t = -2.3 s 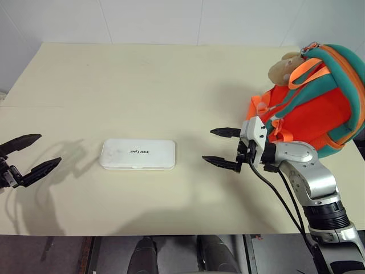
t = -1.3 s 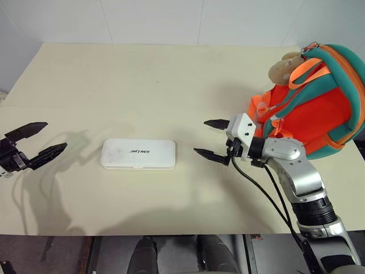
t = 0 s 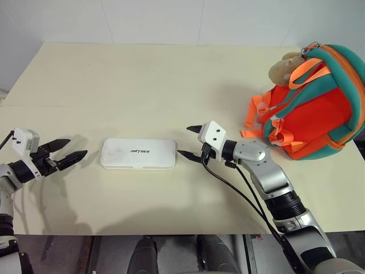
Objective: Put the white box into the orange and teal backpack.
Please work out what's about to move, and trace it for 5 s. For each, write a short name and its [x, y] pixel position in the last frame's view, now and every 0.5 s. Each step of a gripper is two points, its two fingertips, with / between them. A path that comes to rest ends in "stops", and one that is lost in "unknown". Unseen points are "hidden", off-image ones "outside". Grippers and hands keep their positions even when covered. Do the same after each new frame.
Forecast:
white box: [138, 154] [138, 154] [138, 154] [137, 154] [137, 154] [139, 150] [142, 142] [145, 133] [155, 121] [160, 116] [162, 115]
beige plush zipper charm: [286, 70] [286, 70] [286, 70] [286, 70] [286, 70] [286, 70] [288, 71] [290, 71] stops
left gripper: [71, 140]/[88, 151] [83, 144]/[95, 148] [97, 148]/[104, 146] [104, 151]/[110, 146] [108, 155]/[114, 151] [112, 152]/[117, 149] [114, 144]/[119, 140] [117, 135]/[120, 131] [126, 126]/[129, 121] [130, 124]/[134, 119] [132, 123]/[135, 118]
right gripper: [186, 128]/[177, 151] [185, 129]/[176, 153] [184, 130]/[176, 154] [182, 130]/[174, 154] [180, 129]/[172, 154] [188, 126]/[178, 150] [210, 119]/[195, 140] [233, 111]/[213, 130] [279, 116]/[250, 127] [300, 111]/[270, 116] [299, 102]/[273, 104]

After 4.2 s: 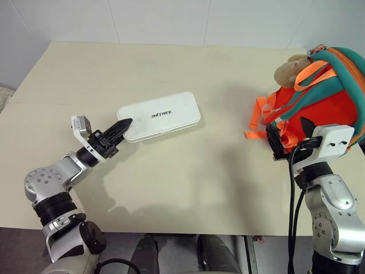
white box: [159, 117] [161, 115] [163, 114] [159, 113] [152, 112] [140, 108] [124, 104] [108, 91] [80, 98] [98, 110] [120, 112]
orange and teal backpack: [321, 106] [322, 106] [323, 107] [309, 102] [293, 98] [266, 103] [236, 120] [225, 132] [225, 129] stops
beige plush zipper charm: [291, 72] [292, 72] [293, 72] [276, 70] [252, 68] [219, 83] [189, 122] [178, 142] [181, 139] stops
left gripper: [129, 124]/[133, 119] [131, 124]/[134, 118] [133, 123]/[136, 118] [128, 122]/[131, 117] [122, 121]/[125, 116] [111, 117]/[113, 111] [95, 111]/[97, 106] [74, 102]/[76, 96] [39, 107]/[39, 102] [56, 110]/[58, 112] [80, 98]/[83, 112]
right gripper: [301, 117]/[268, 124] [300, 108]/[271, 111] [298, 98]/[275, 98] [278, 90]/[263, 90] [252, 82]/[239, 82] [226, 96]/[217, 98] [214, 138]/[209, 143] [210, 168]/[207, 175] [213, 163]/[211, 168] [211, 161]/[209, 166] [210, 160]/[208, 165]

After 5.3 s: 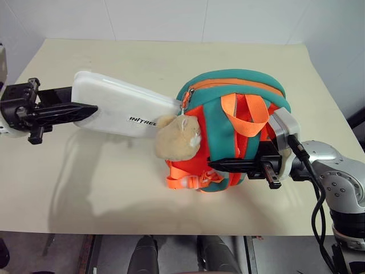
white box: [132, 110] [168, 103] hidden hidden hidden hidden hidden hidden hidden hidden hidden
orange and teal backpack: [227, 128] [229, 125] [229, 125] [228, 127] [225, 127] [224, 125] [223, 122] [221, 121] [220, 123] [212, 124] [202, 122]
beige plush zipper charm: [178, 138] [176, 130] [172, 126] [170, 137] [169, 138] [167, 132] [172, 123] [173, 117] [165, 114] [144, 119] [125, 130]
left gripper: [95, 91]/[98, 108] [138, 84]/[140, 100] [191, 104]/[193, 115] [196, 110]/[197, 121] [166, 108]/[169, 128] [141, 105]/[151, 137] [158, 103]/[174, 139] [166, 104]/[180, 134] [157, 107]/[168, 128] [137, 112]/[145, 130] [120, 123]/[125, 139]
right gripper: [209, 159]/[208, 164] [207, 157]/[206, 162] [204, 155]/[202, 160] [202, 153]/[200, 159] [200, 153]/[198, 158] [199, 152]/[197, 156] [197, 149]/[195, 154] [195, 149]/[194, 153] [196, 151]/[194, 155] [198, 148]/[196, 153] [201, 142]/[199, 147]

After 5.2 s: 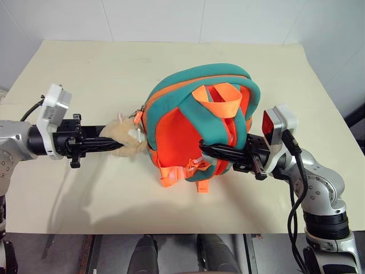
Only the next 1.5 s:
orange and teal backpack: [200, 122] [201, 124] [203, 127] [205, 128]
beige plush zipper charm: [123, 136] [128, 142] [133, 147] [135, 148]
left gripper: [120, 130]/[124, 145] [125, 135]/[129, 150] [131, 140]/[135, 154] [132, 142]/[137, 159]
right gripper: [202, 141]/[199, 146] [199, 147]/[196, 152] [196, 152]/[194, 158] [198, 161]/[196, 165]

